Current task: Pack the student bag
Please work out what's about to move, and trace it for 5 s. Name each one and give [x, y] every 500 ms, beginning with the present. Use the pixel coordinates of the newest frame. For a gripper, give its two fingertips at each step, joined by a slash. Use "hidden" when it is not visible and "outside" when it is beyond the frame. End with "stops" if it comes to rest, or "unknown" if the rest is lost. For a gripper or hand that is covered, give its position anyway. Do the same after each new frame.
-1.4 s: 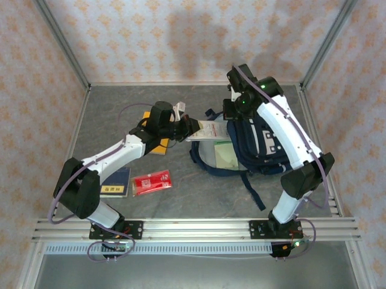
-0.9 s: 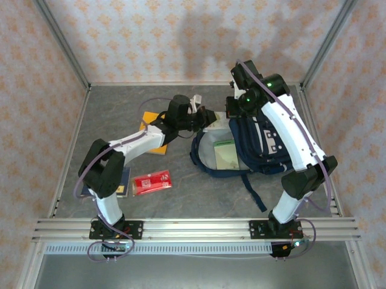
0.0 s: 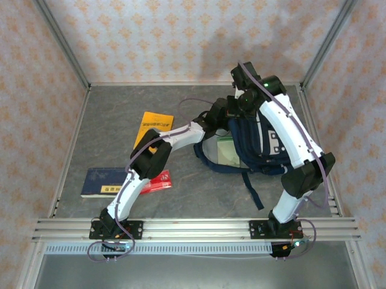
red packet: [151, 182] [151, 182] [151, 182] [151, 182] [162, 180] [169, 179] stops
robot's left gripper: [243, 121]/[252, 115] [222, 120]/[236, 112] [179, 125]/[194, 118] [151, 157]/[166, 150] [149, 178]/[164, 171] [167, 174]/[180, 167] [141, 175]/[156, 166] [140, 183]/[155, 174] [142, 182]/[156, 173] [151, 179]/[163, 170] [152, 179]/[165, 172]
robot's right gripper: [232, 114]/[232, 114] [239, 110]/[239, 110] [231, 116]/[236, 117] [215, 121]/[224, 120] [206, 145]/[213, 144] [201, 152]/[208, 152] [190, 174]/[190, 174] [187, 178]/[187, 177] stops

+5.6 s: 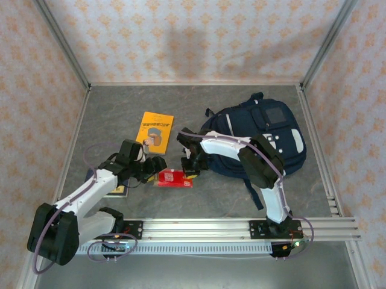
red packet: [173, 178] [175, 178] [174, 167] [174, 156] [174, 154] [174, 154] [174, 154] [176, 147] [192, 142] [210, 134] [211, 135]
robot's left gripper: [157, 174]/[167, 167] [165, 173]/[171, 168] [166, 169]/[166, 169] [165, 151]/[165, 151] [166, 148]/[166, 148] [166, 148]/[166, 148] [166, 149]/[166, 149] [168, 142]/[168, 142] [183, 137]/[183, 137] [205, 130]/[205, 130] [206, 131]/[206, 130]
robot's right gripper: [189, 177]/[190, 177] [190, 177]/[190, 177] [190, 172]/[198, 170] [218, 124]/[234, 123] [224, 134]/[241, 132] [222, 140]/[237, 138] [221, 145]/[233, 144] [229, 141]/[229, 141] [235, 136]/[235, 136] [228, 129]/[237, 129] [215, 131]/[221, 131]

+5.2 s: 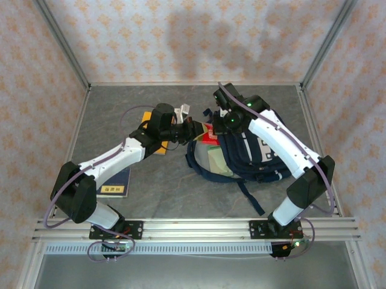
red packet: [211, 135] [212, 138] [218, 130] [238, 136] hidden hidden hidden hidden hidden hidden hidden
yellow book: [154, 133] [154, 133] [154, 133] [154, 133] [154, 133] [154, 133] [154, 133] [155, 136] [157, 140] [165, 164] [166, 166]
robot's left gripper: [207, 130]/[207, 130] [202, 134]/[202, 134] [208, 126]/[208, 126] [233, 133]/[234, 133] [247, 140]/[256, 137] [222, 130]/[233, 126] [161, 122]/[170, 116] [154, 126]/[164, 122] [157, 142]/[166, 138] [159, 166]/[169, 160] [145, 167]/[155, 161]
robot's right gripper: [220, 130]/[220, 130] [233, 121]/[233, 121] [240, 119]/[240, 119] [239, 117]/[240, 117] [240, 115]/[240, 115] [240, 117]/[240, 117] [228, 126]/[228, 126] [220, 128]/[232, 127] [217, 134]/[227, 133] [191, 157]/[198, 155] [182, 167]/[192, 166]

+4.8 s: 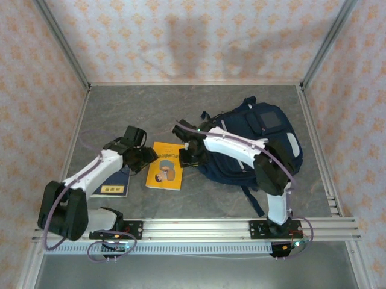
yellow book: [166, 166] [166, 166] [166, 167] [164, 168] [165, 167] [162, 167] [159, 167] [164, 158] [175, 133] [186, 107] [196, 91]
robot's left gripper: [145, 165]/[154, 158] [147, 167]/[156, 161] [148, 174]/[155, 170] [149, 177]/[155, 173] [150, 176]/[155, 173] [149, 176]/[153, 174] [147, 177]/[151, 175] [145, 177]/[150, 175] [147, 158]/[158, 148] [162, 120]/[169, 105] [173, 103]/[176, 88]
robot's right gripper: [185, 165]/[193, 164] [179, 168]/[188, 167] [172, 167]/[182, 167] [172, 162]/[181, 162] [171, 162]/[180, 163] [171, 161]/[177, 163] [164, 166]/[170, 168] [165, 167]/[167, 168] [180, 126]/[182, 127] [188, 100]/[189, 102] [193, 95]/[194, 98]

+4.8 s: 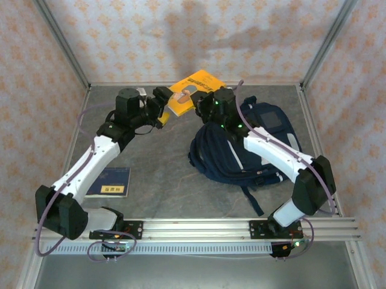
navy backpack: [247, 144] [247, 144] [247, 144] [247, 144] [247, 144] [245, 145] [239, 149] stops
yellow book: [193, 92] [201, 90] [197, 98] [178, 132] [171, 148] [173, 148] [184, 145] [194, 141] [204, 137] [204, 137] [193, 134]
robot's left gripper: [168, 112]/[173, 94] [180, 93]/[180, 89] [177, 97]/[178, 95] [162, 125]/[164, 123] [155, 139]/[157, 138] [156, 140]/[159, 139] [171, 136]/[173, 135] [190, 131]/[191, 130] [192, 129]/[193, 128] [192, 130]/[193, 128] [179, 127]/[180, 126]
robot's right gripper: [191, 95]/[192, 98] [197, 93]/[197, 96] [206, 100]/[210, 109] [223, 141]/[239, 143] [221, 154]/[236, 151] [229, 146]/[229, 146] [235, 140]/[235, 140] [228, 136]/[237, 136] [206, 134]/[216, 134] [216, 133]/[216, 133] [230, 127]/[230, 127]

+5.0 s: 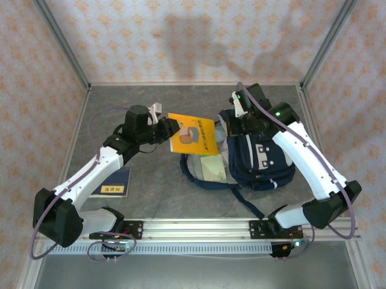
yellow book: [193, 134] [205, 137] [217, 140] [232, 136] [242, 134] hidden hidden hidden hidden hidden hidden
dark blue book with yellow label: [106, 182] [106, 182] [106, 182] [106, 182] [106, 182] [106, 182] [107, 182] [110, 179] [144, 163] [156, 163] [156, 163]
pale green notepad: [213, 167] [215, 167] [216, 167] [218, 165] [220, 163] hidden hidden hidden hidden hidden hidden
robot's left gripper: [179, 127]/[181, 126] [191, 126]/[192, 125] [204, 133]/[206, 131] [231, 136]/[233, 134] [240, 139]/[246, 134] [205, 125]/[216, 117] [130, 158]/[142, 147] [119, 176]/[130, 165] [156, 162]/[168, 155] [148, 154]/[156, 147] [141, 167]/[150, 160]
robot's right gripper: [230, 127]/[230, 127] [234, 125]/[234, 125] [232, 124]/[232, 124] [228, 121]/[228, 121] [228, 118]/[228, 118] [230, 118]/[231, 119] [216, 122]/[227, 120] [207, 135]/[218, 133] [204, 144]/[214, 142] [189, 142]/[197, 142] [167, 143]/[176, 143]

